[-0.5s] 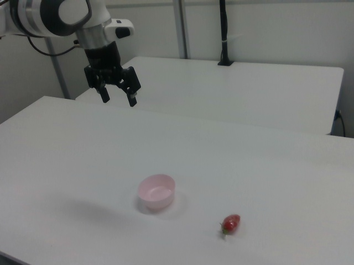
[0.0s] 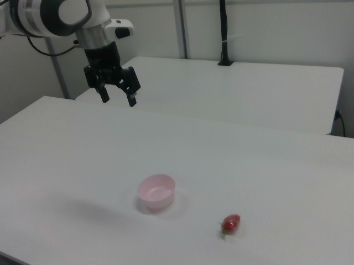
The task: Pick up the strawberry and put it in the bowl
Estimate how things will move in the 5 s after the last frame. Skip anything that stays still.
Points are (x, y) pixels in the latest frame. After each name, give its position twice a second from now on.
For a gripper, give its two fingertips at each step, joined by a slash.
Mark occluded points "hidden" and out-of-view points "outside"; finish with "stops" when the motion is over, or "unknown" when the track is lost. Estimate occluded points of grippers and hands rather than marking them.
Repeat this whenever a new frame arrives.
red strawberry: (231, 224) (231, 224) (231, 224) (231, 224) (231, 224) (230, 224) (227, 221) (191, 195) (157, 173) (158, 186) (159, 193)
gripper: (133, 105)/(108, 101) (133, 105)/(108, 101) (147, 108)/(120, 106) (196, 138)/(167, 135) (241, 192)/(212, 184) (249, 223)/(223, 211) (238, 226)/(226, 219) (210, 197)/(200, 192) (165, 177)/(155, 173) (167, 185)/(156, 181) (171, 174)/(148, 166)

